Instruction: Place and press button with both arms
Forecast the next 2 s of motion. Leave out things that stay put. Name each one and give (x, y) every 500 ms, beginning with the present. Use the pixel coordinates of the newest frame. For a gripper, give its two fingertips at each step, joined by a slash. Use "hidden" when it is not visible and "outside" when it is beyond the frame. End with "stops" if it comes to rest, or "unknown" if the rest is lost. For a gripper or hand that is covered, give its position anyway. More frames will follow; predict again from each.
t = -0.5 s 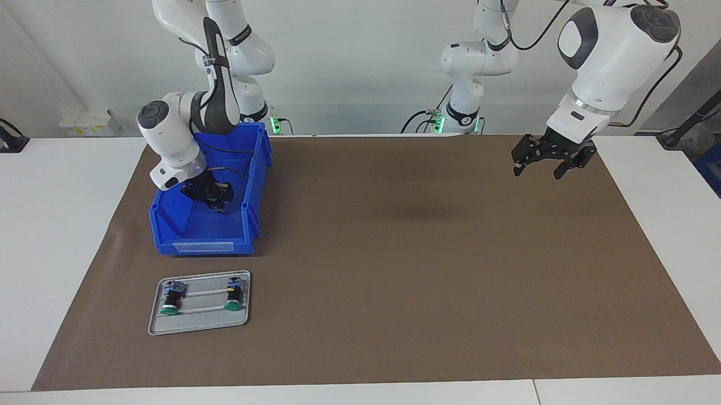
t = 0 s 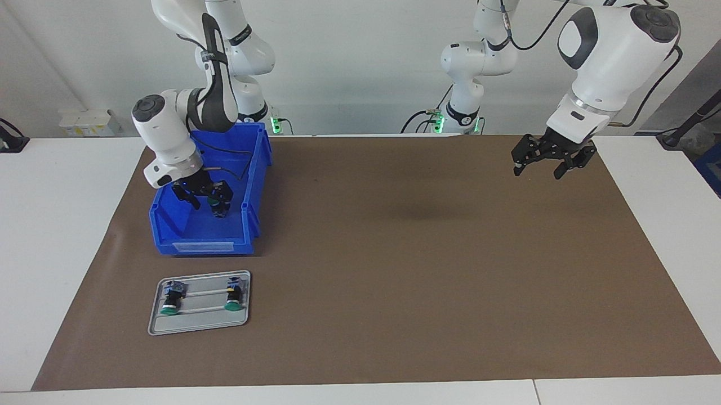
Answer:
robot's right gripper: (199, 207)/(226, 208) (162, 186)/(198, 187) (134, 152)/(173, 157) (124, 147)/(163, 154) (125, 149)/(165, 154)

